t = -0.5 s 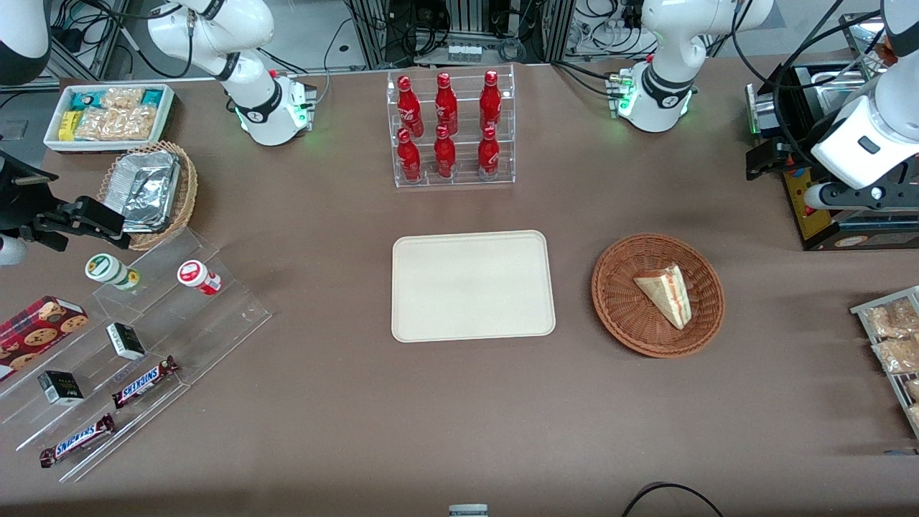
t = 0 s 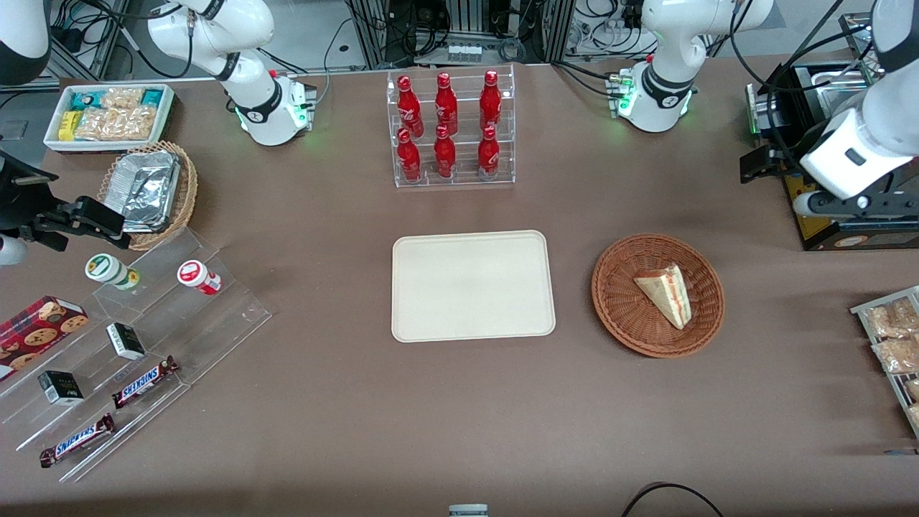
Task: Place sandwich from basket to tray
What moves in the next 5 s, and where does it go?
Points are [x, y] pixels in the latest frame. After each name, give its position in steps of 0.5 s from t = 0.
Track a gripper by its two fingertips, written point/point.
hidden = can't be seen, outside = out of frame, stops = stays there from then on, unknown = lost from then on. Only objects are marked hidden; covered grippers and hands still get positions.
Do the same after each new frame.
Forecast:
triangular sandwich: [665, 294] [665, 294] [665, 294] [665, 294] [665, 294] [664, 294] [662, 294] [660, 293] [635, 293] [579, 293] [522, 293]
right gripper: [810, 210]/[873, 208] [775, 237]/[837, 236] [741, 264]/[802, 263] [720, 278]/[774, 271] [703, 287]/[749, 275] [688, 295]/[728, 278] [680, 298]/[715, 282] [671, 301]/[702, 286] [640, 302]/[668, 289] [578, 300]/[604, 291] [516, 298]/[540, 293]

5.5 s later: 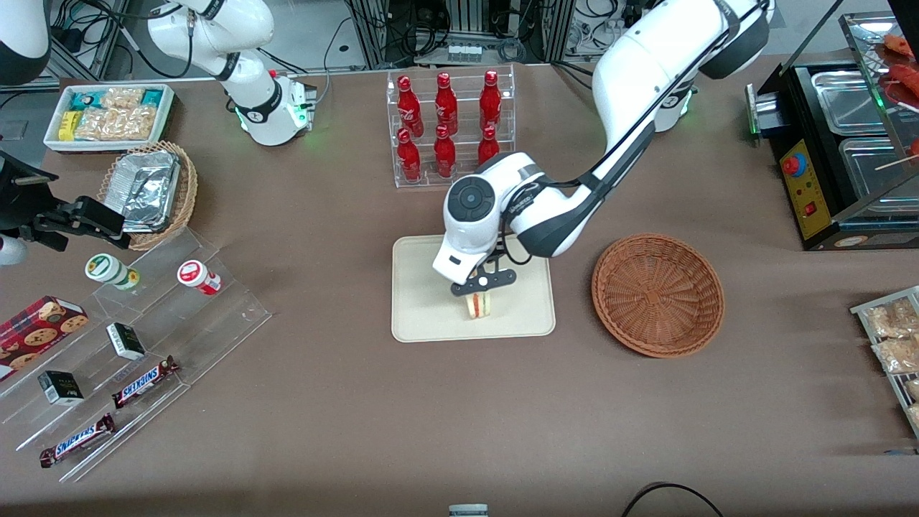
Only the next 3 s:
right gripper: [467, 299]/[490, 296] [462, 302]/[485, 299] [464, 303]/[490, 298] [497, 299]/[538, 292] [570, 311]/[619, 303] [629, 306]/[682, 297] [692, 285]/[750, 278]

